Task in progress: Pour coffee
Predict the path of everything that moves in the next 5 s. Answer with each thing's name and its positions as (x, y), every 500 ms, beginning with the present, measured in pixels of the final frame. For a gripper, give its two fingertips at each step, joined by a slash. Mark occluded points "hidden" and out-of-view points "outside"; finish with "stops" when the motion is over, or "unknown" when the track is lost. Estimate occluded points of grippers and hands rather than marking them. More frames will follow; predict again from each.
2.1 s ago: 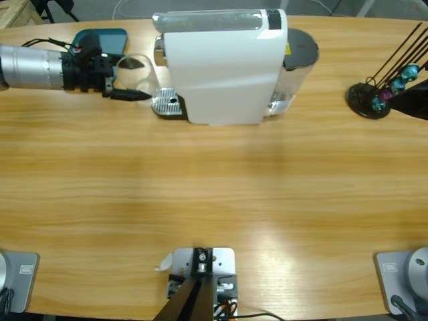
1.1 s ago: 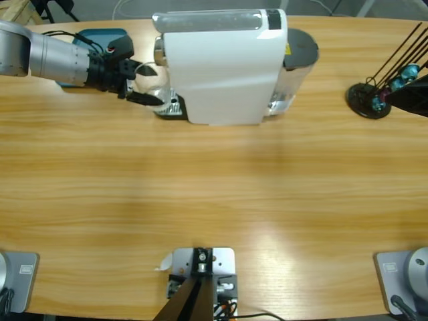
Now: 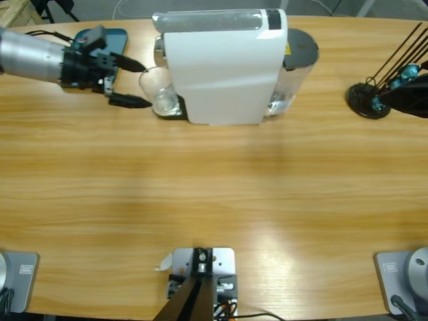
robot's left gripper: (137, 68)/(139, 102) (82, 64)/(98, 103) (80, 75)/(99, 109) (81, 77)/(100, 109) (85, 80)/(103, 111) (85, 80)/(103, 111) (84, 80)/(103, 111) (78, 75)/(99, 106) (77, 79)/(98, 111) stops
robot's right gripper: (417, 96)/outside outside outside outside outside outside outside outside outside outside outside

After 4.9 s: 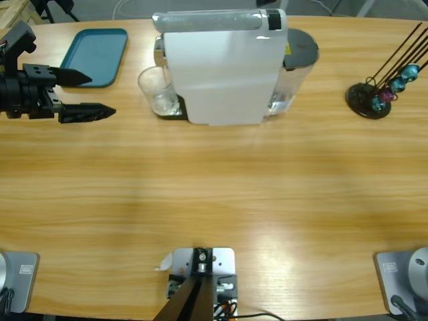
robot's left gripper: (77, 80)/(98, 113) (77, 80)/(98, 113) (81, 83)/(102, 116) (82, 83)/(103, 118) (85, 85)/(106, 121) (82, 83)/(104, 119) stops
robot's right gripper: outside outside (371, 84)/(416, 65) (399, 122)/outside (396, 121)/outside (389, 115)/(423, 85) (386, 116)/(420, 87) (382, 115)/(416, 86) (380, 113)/(414, 84) stops

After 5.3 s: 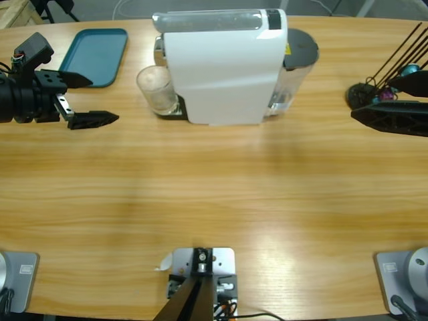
clear glass cup: (157, 90) (157, 90) (157, 90) (157, 90) (157, 90) (152, 86) (146, 80) (139, 73) (96, 33) (82, 31) (83, 41)
robot's left gripper: (79, 83)/(103, 119) (81, 79)/(105, 115) (107, 58)/(124, 96) (133, 63)/(145, 99) (139, 61)/(151, 95) (136, 57)/(151, 91) (151, 74)/(154, 82) (153, 79)/(153, 79) (80, 17)/(80, 17) (77, 23)/(77, 23) (78, 33)/(78, 33)
robot's right gripper: (378, 115)/(412, 85) (378, 117)/(412, 87) (368, 123)/(403, 93) (354, 126)/(391, 98) (351, 127)/(388, 99) (348, 130)/(384, 102) (344, 132)/(380, 104) (343, 131)/(380, 104) (346, 131)/(382, 103) (341, 132)/(378, 104) (337, 129)/(374, 102)

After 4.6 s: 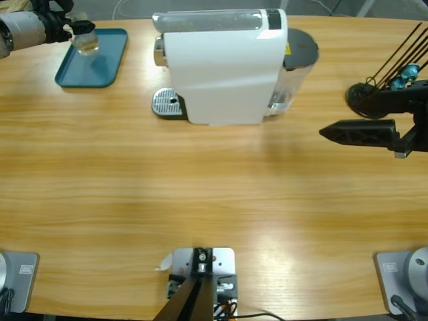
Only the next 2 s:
clear glass cup: (82, 33) (84, 43) stops
robot's left gripper: (76, 23)/(76, 23) (78, 34)/(78, 34) (65, 32)/(94, 40) outside/(56, 8) (17, 71)/(36, 86)
robot's right gripper: (340, 131)/(377, 104) (337, 129)/(374, 102) (337, 129)/(374, 102) (351, 130)/(387, 101) (393, 159)/(424, 121)

